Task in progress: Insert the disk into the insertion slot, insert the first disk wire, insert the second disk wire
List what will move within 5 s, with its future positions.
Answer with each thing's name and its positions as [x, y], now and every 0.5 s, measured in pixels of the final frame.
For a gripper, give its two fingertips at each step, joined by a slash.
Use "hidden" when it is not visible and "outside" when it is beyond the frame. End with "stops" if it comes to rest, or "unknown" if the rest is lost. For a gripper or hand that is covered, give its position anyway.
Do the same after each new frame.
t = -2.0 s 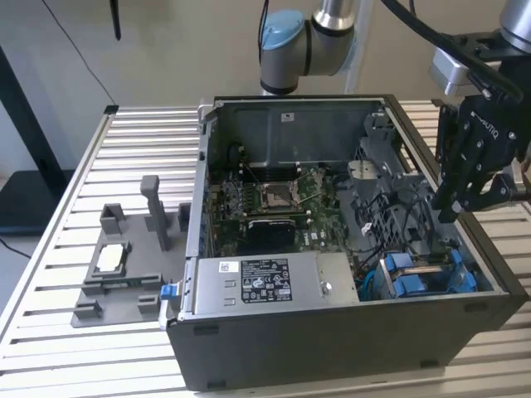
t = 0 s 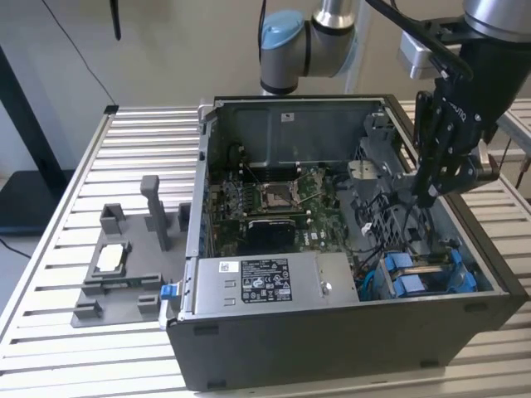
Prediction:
gripper: [424, 205]/[417, 192] [418, 204]/[410, 191] [411, 203]/[404, 190] [406, 202]/[400, 189] [401, 201]/[395, 188] [397, 201]/[390, 188] [394, 201]/[387, 187] [393, 201]/[385, 187] stops

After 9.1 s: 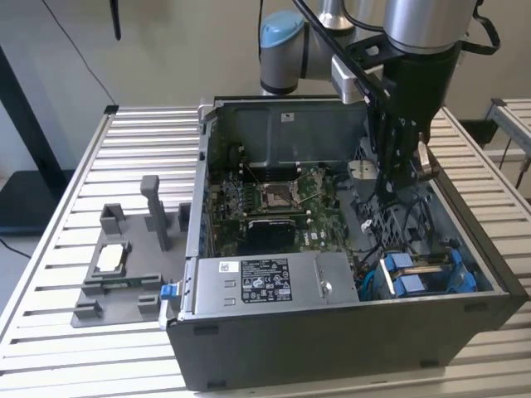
black disk cable with connector: [373, 214] [373, 214] [373, 214] [374, 214] [374, 215] [374, 216] [374, 217] [374, 219] [375, 221] [377, 223] [381, 225]
gripper: [384, 203]/[381, 196] [384, 203]/[381, 196] [384, 204]/[381, 196] [384, 205]/[381, 197] [385, 206]/[381, 199] [385, 208]/[382, 200] [387, 212]/[383, 204] [388, 215]/[384, 207] [390, 219]/[386, 211] [395, 225]/[390, 217] [400, 230]/[396, 222]

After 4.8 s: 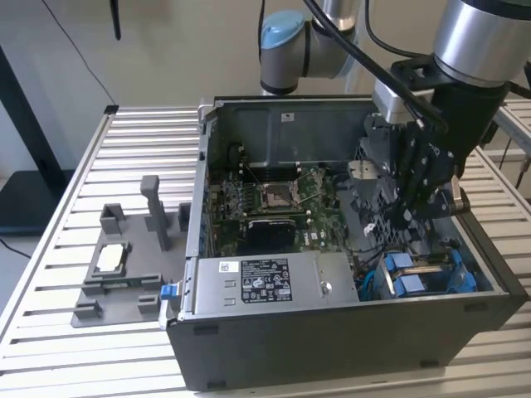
black disk cable with connector: [379, 224] [383, 226] [386, 227] [387, 228] [391, 229] [393, 230] stops
gripper: [397, 228]/[393, 220] [405, 234]/[400, 225] [410, 238]/[405, 229] [413, 241]/[407, 232] [420, 246]/[414, 237] [424, 249]/[417, 240] [426, 250]/[419, 241] [425, 252]/[418, 243] stops

